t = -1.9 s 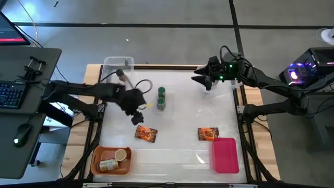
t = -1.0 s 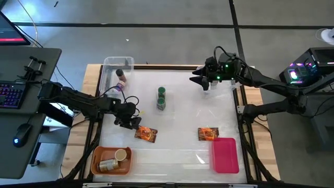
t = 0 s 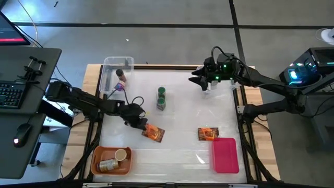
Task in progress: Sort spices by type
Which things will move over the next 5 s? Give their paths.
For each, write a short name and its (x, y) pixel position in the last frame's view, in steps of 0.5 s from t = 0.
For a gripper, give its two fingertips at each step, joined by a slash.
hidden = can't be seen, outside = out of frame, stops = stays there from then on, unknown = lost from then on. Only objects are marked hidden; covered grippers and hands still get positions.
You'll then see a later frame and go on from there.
orange seasoning packet: (153, 133) (159, 117) (167, 96) (178, 87) (189, 88) (200, 89) (220, 134) (233, 158) (226, 159) (225, 160) (224, 161)
robot's left gripper: (145, 130)/(145, 130) (146, 120)/(146, 120) (159, 89)/(159, 89) (164, 85)/(164, 85) (164, 82)/(164, 82) (157, 81)/(159, 84) (156, 78)/(158, 81) (156, 75)/(157, 78) (156, 75)/(157, 78) (155, 75)/(157, 78) (156, 78)/(157, 82)
robot's right gripper: (188, 79)/(191, 74) (189, 88)/(189, 84) (181, 94)/(181, 90) (175, 85)/(177, 83) (176, 82)/(176, 82) (197, 81)/(197, 81) (218, 130)/(218, 130) (231, 155)/(231, 155) (225, 156)/(226, 155) (233, 159)/(237, 155) (205, 137)/(211, 135)

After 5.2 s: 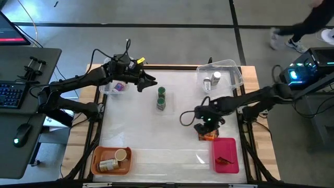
orange seasoning packet: (224, 161) (224, 161) (224, 161) (224, 161) (224, 161) (224, 161) (224, 161) (224, 161) (224, 164) (224, 169) (224, 170)
orange seasoning packet: (208, 134) (209, 133) (210, 133) (208, 128) (215, 126) (224, 137) (230, 149) (232, 153) (229, 155) (226, 155) (225, 152)
robot's left gripper: (156, 79)/(157, 83) (155, 82)/(156, 86) (154, 83)/(155, 87) (154, 83)/(155, 87) (154, 82)/(156, 86) (155, 81)/(156, 86) (155, 81)/(156, 86) (155, 80)/(156, 85) (155, 79)/(156, 83) (155, 79)/(156, 84) (139, 68)/(140, 73)
robot's right gripper: (202, 136)/(208, 134) (197, 134)/(203, 132) (200, 134)/(203, 133) (199, 128)/(199, 128) (210, 124)/(210, 124) (225, 134)/(225, 134) (230, 154)/(230, 154) (228, 155)/(228, 155) (227, 154)/(227, 153) (228, 157)/(228, 151) (195, 118)/(199, 112)

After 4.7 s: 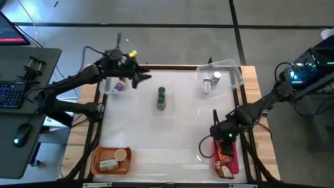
robot's left gripper: (151, 72)/(152, 77) (135, 76)/(134, 81) (134, 91)/(134, 91) (130, 89)/(130, 89) (132, 91)/(132, 91) (136, 96)/(136, 96) (133, 100)/(133, 100) stops
robot's right gripper: (225, 153)/(225, 147) (181, 94)/(185, 90) (182, 93)/(182, 93) (192, 102)/(192, 102) (195, 99)/(195, 99) (200, 105)/(200, 105) (199, 112)/(199, 112) (208, 107)/(208, 107) stops

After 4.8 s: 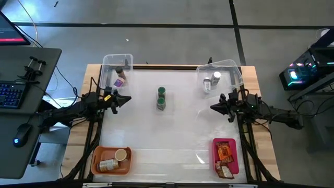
robot's left gripper: (131, 98)/(131, 98) (131, 105)/(131, 105) (131, 110)/(131, 110) stops

